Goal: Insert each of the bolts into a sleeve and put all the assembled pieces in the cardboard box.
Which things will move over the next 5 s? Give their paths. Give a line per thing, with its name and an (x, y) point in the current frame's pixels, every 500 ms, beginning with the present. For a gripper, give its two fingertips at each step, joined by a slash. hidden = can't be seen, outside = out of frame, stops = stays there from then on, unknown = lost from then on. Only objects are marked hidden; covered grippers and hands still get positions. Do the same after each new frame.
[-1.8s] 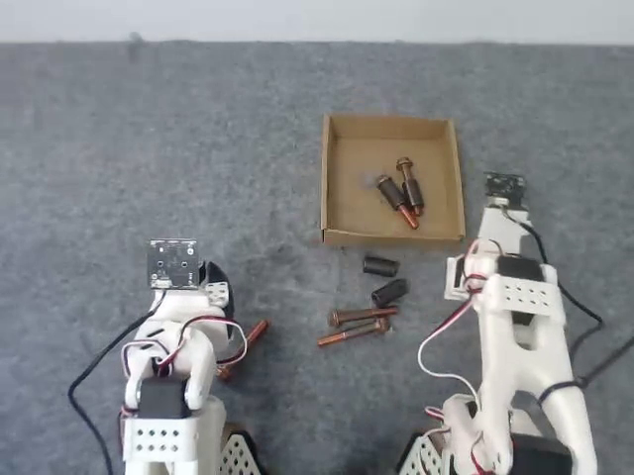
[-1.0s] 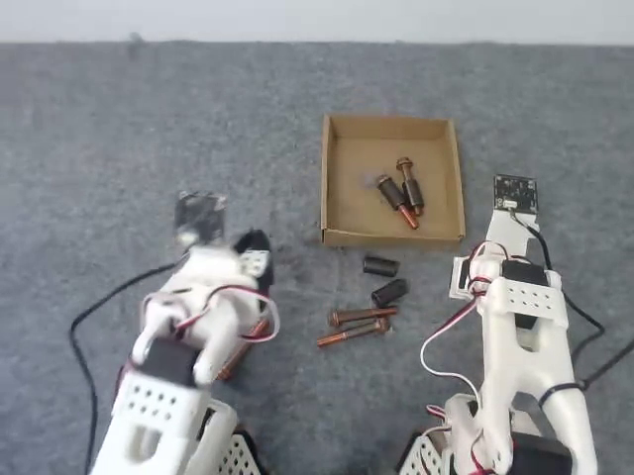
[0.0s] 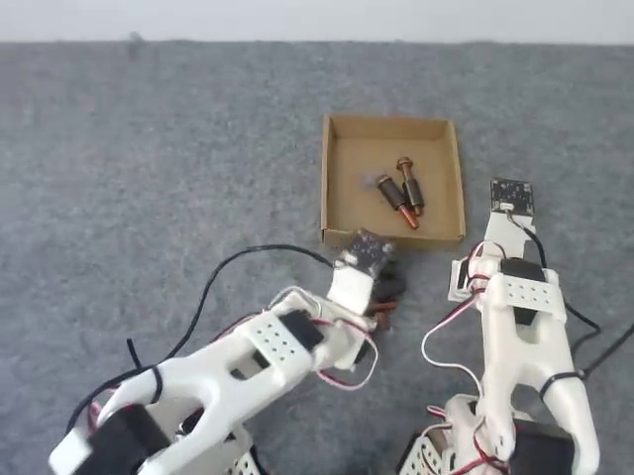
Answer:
copper bolt: (362, 311) (358, 297) (334, 278) (319, 264) (317, 262) (316, 263) (314, 265) (304, 266) (290, 267) (274, 267) (233, 244)
left gripper: (355, 303)/(365, 315) (344, 289)/(352, 301) (315, 264)/(325, 268) (305, 256)/(316, 256) (307, 257)/(318, 252) (305, 258)/(317, 252) (303, 259)/(314, 253) (295, 258)/(306, 254) (284, 255)/(295, 255) (271, 252)/(282, 255) (229, 231)/(239, 233)
right gripper: (485, 267)/(503, 269) (485, 268)/(503, 270) (485, 268)/(503, 270) (485, 268)/(503, 270) (483, 268)/(501, 270) (482, 268)/(500, 270) (482, 268)/(500, 270) (482, 268)/(500, 270) (482, 268)/(500, 270) (482, 266)/(500, 268) (476, 232)/(494, 233)

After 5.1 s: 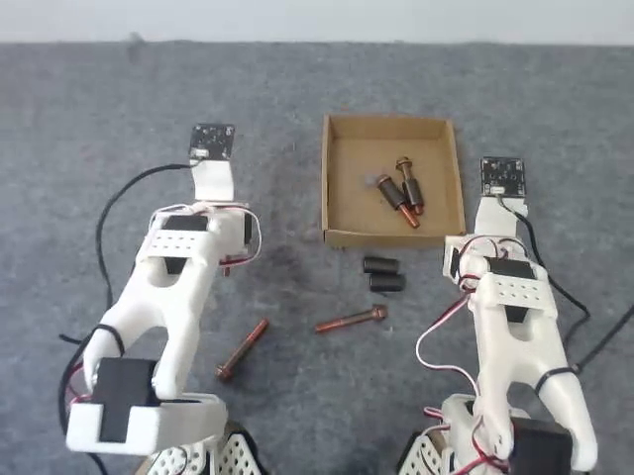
copper bolt: (228, 240) (228, 240) (228, 240) (228, 239) (229, 239) (232, 240) (236, 241) (242, 227) (281, 194) (316, 175) (312, 179)
black sleeve: hidden (467, 152) (422, 157) (378, 161) (350, 174) (345, 200) (340, 226) (337, 243) (337, 248) stops
left gripper: (223, 229)/(234, 230) (223, 229)/(234, 230) (223, 228)/(234, 229) (223, 227)/(234, 228) (224, 227)/(235, 228) (228, 228)/(239, 229) (232, 229)/(242, 230) (238, 214)/(249, 215) (275, 182)/(286, 182) (308, 164)/(323, 168) (305, 174)/(323, 175)
right gripper: (475, 228)/(493, 229) (457, 150)/(477, 148) (412, 156)/(433, 151) (367, 161)/(389, 153) (338, 175)/(361, 165) (333, 201)/(356, 192) (328, 228)/(351, 219) (325, 245)/(348, 236) (324, 250)/(347, 241) stops

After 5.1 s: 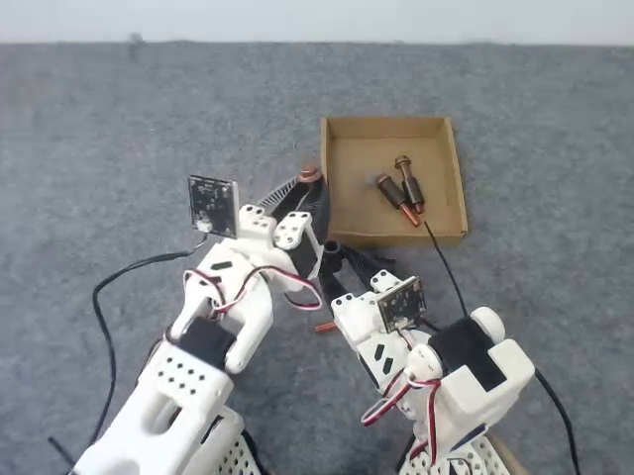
copper bolt: (310, 181) (311, 184) (312, 186) (313, 191) (315, 198) (318, 216) (322, 234) (327, 239) (335, 242) stops
left gripper: (302, 177)/(321, 177) (303, 179)/(322, 179) (303, 180)/(322, 181) (304, 184)/(324, 186) (307, 192)/(326, 194) (309, 211)/(328, 212) (313, 229)/(331, 232) (315, 233)/(336, 240) (311, 233)/(348, 248) (313, 227)/(358, 247) (317, 212)/(366, 233)

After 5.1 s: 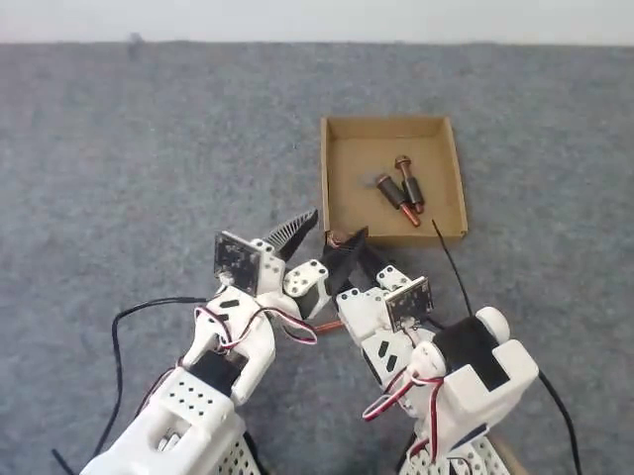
copper bolt: (339, 244) (343, 246) (345, 246) (346, 246) (352, 244) (362, 240) (379, 234) (398, 217) (418, 195) (435, 185) (437, 192)
black sleeve: (339, 247) (342, 250) (344, 250) (345, 250) (351, 248) (361, 244) (378, 237) (398, 220) (418, 196) (435, 182) (437, 189)
left gripper: (317, 209)/(368, 228) (282, 208)/(334, 219) (215, 202)/(271, 199) (198, 236)/(240, 231) (170, 239)/(177, 239) (182, 255)/(189, 256) stops
right gripper: (327, 248)/(351, 240) (331, 250)/(355, 242) (333, 250)/(357, 242) (334, 250)/(358, 242) (339, 248)/(364, 240) (348, 244)/(373, 237) (365, 236)/(391, 231) (385, 219)/(411, 214) (406, 197)/(430, 194) (424, 181)/(446, 179) (426, 177)/(450, 176)

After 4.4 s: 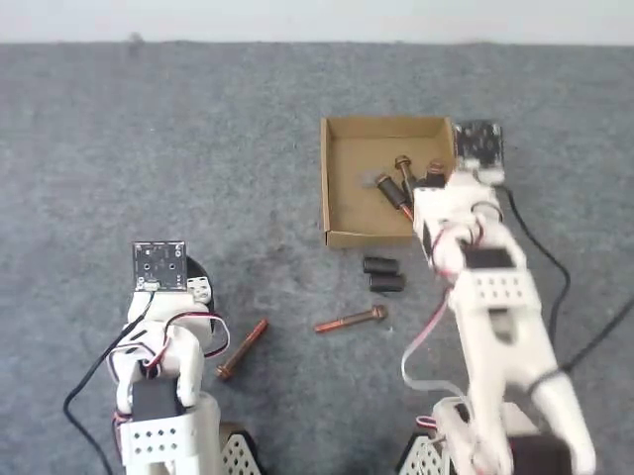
copper bolt: (435, 183) (437, 190) (439, 198) stops
black sleeve: (435, 181) (437, 188) (439, 194) stops
left gripper: (179, 254)/(186, 255) (179, 254)/(186, 255) (179, 254)/(186, 255) (182, 258)/(189, 259) (168, 255)/(176, 255) (149, 247)/(158, 247) (203, 281)/(220, 291) (233, 316)/(263, 324) (236, 315)/(263, 323) (235, 307)/(254, 314) (234, 298)/(245, 306)
right gripper: (424, 182)/(446, 180) (426, 178)/(449, 177) (427, 174)/(452, 174) (457, 208)/(480, 210) (484, 255)/(504, 259) (492, 279)/(509, 283) stops

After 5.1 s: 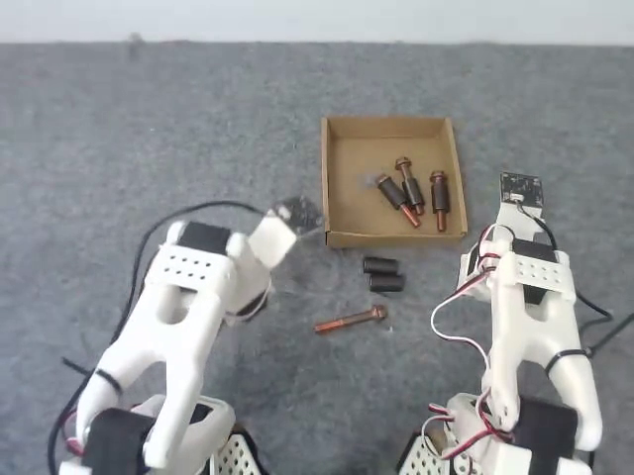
left gripper: (234, 296)/(244, 304) (249, 293)/(259, 306) (265, 290)/(274, 308) (263, 286)/(273, 304) (190, 274)/(207, 275) (131, 265)/(153, 252) (127, 265)/(148, 251) (124, 265)/(143, 251) stops
right gripper: (490, 279)/(507, 283) (490, 279)/(507, 283) (490, 279)/(507, 283) (490, 276)/(507, 280) (486, 262)/(507, 265) (475, 254)/(497, 254) (436, 274)/(454, 260) (396, 294)/(410, 266) (386, 293)/(392, 273) (406, 286)/(414, 269) (429, 289)/(440, 274)

